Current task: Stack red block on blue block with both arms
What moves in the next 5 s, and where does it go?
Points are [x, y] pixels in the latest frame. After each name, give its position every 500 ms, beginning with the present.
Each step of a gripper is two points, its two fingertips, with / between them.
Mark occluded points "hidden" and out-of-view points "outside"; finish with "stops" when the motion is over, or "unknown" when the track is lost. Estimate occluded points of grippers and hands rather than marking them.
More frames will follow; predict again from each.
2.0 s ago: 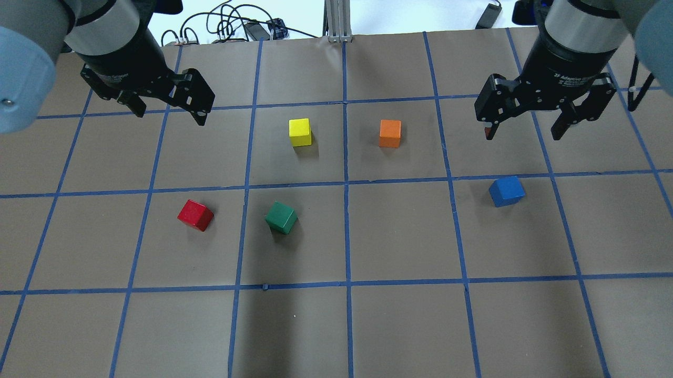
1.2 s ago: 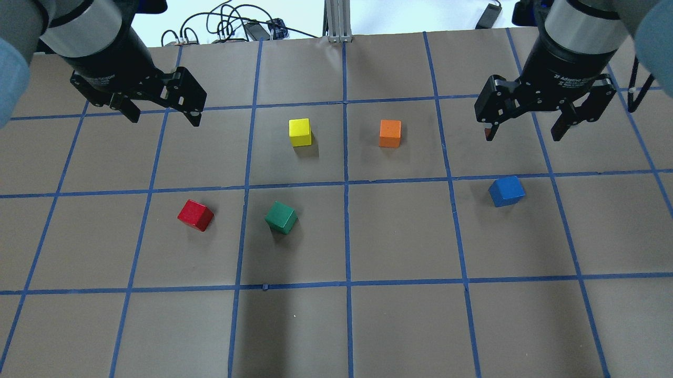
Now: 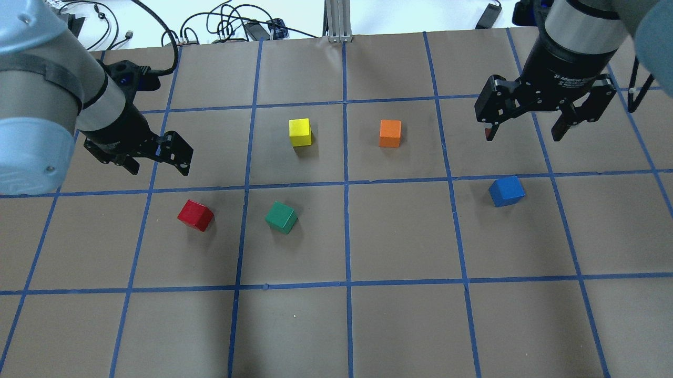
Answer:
red block: [196, 215] [196, 215] [195, 214] [195, 213] [207, 185] [252, 160] [313, 158] [337, 165] [339, 169] stops
robot's left gripper: [139, 170]/[185, 171] [156, 196]/[195, 202] [170, 205]/[205, 214] [182, 214]/[209, 222] [188, 185]/[209, 189] [246, 159]/[269, 160] [307, 160]/[330, 159] [325, 168]/[347, 168] [326, 170]/[348, 170] [287, 141]/[326, 139] [217, 106]/[262, 107]
robot's right gripper: [490, 136]/[552, 136] [490, 136]/[552, 136] [491, 136]/[552, 137] [491, 136]/[552, 136] [491, 137]/[552, 137] [491, 137]/[553, 137] [491, 136]/[552, 137] [491, 136]/[552, 137] [491, 136]/[552, 137] [484, 150]/[541, 151] [468, 134]/[522, 134]

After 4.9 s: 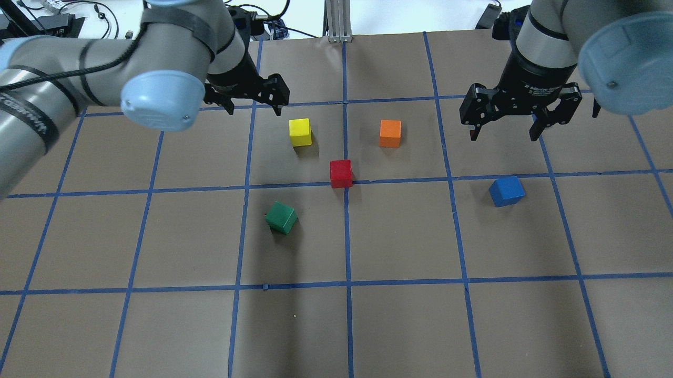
red block: [341, 173] [341, 173] [341, 173] [341, 173] [341, 173] [341, 173] [341, 174] [346, 167] [377, 145] [434, 133] [476, 146]
robot's left gripper: [234, 111]/[277, 112] [175, 107]/[226, 109] [164, 106]/[217, 107] [156, 101]/[210, 103] stops
robot's right gripper: [475, 137]/[530, 137] [415, 127]/[462, 124] [368, 139]/[410, 135] [346, 152]/[385, 148] [331, 156]/[368, 153] [323, 167]/[359, 163] [326, 171]/[358, 168] [332, 170]/[353, 168] [363, 140]/[387, 139] [423, 129]/[450, 131] [464, 142]/[492, 143]

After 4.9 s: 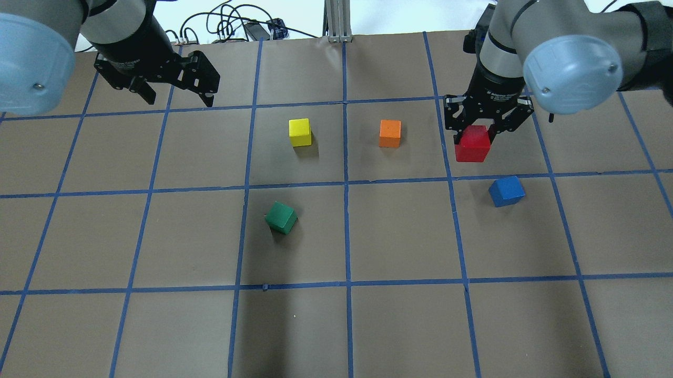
red block: [472, 144] [490, 153] [501, 163] [511, 172] [518, 180] stops
robot's right gripper: [458, 139]/[486, 140] [481, 153]/[507, 151] [507, 166]/[531, 161] [511, 173]/[534, 168] [508, 178]/[531, 174] [506, 184]/[528, 179] [505, 183]/[528, 178] [503, 182]/[536, 176] [508, 174]/[549, 167] [521, 161]/[570, 160] [488, 154]/[543, 154]

